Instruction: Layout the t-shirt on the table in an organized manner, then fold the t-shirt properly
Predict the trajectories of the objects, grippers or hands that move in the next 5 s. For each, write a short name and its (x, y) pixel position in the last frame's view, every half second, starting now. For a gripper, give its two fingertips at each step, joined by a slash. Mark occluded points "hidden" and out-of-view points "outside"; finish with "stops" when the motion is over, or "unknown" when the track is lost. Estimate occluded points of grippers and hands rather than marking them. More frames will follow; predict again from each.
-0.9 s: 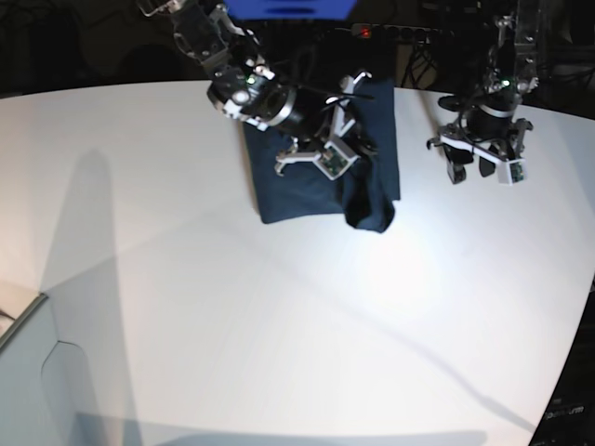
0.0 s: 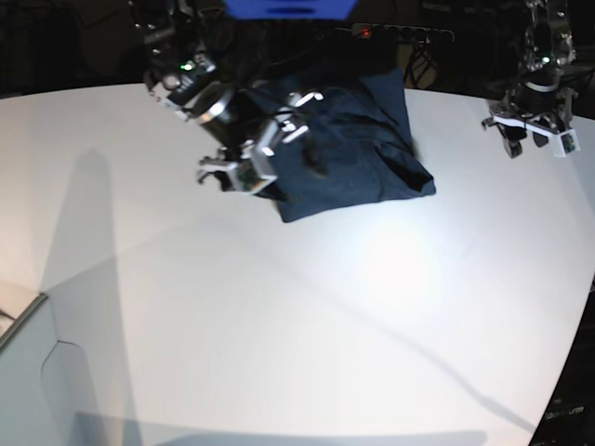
dark navy t-shirt: (339, 147) (339, 147) (338, 145) (330, 148) (307, 161) (297, 167) (297, 167) (293, 171) (262, 183) (230, 168) (234, 172)
robot's left gripper: (537, 144)/(514, 153) (537, 146)/(514, 154) (538, 146)/(515, 155) (533, 143)/(509, 152) (496, 143)/(472, 150) (433, 192)/(393, 204) (386, 174)/(349, 188) (360, 188)/(355, 189) (307, 234)/(303, 232) (235, 234)/(233, 229) (239, 245)/(235, 226)
robot's right gripper: (320, 173)/(287, 195) (326, 108)/(296, 130) (385, 43)/(368, 78) (325, 141)/(298, 166) (265, 180)/(237, 196) (235, 207)/(201, 225) (212, 191)/(177, 206) (204, 181)/(170, 195) (123, 180)/(89, 186) (77, 153)/(46, 148) (74, 148)/(43, 141)

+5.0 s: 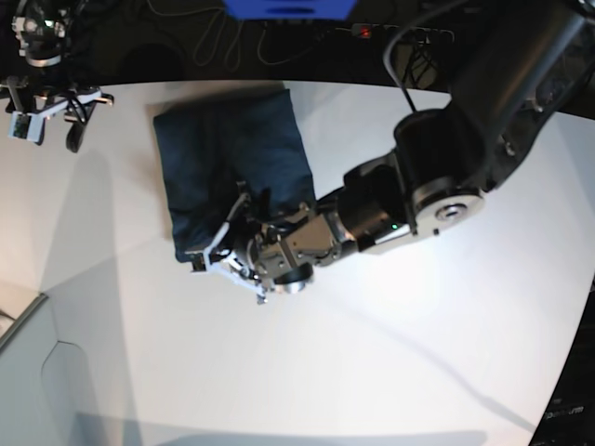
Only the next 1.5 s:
robot's left gripper: (239, 245)/(235, 226) (253, 351)/(229, 311) (456, 259)/(454, 258) (506, 57)/(506, 57)
robot's right gripper: (74, 148)/(43, 141) (72, 151)/(41, 145) (77, 94)/(75, 94) (151, 4)/(150, 3)

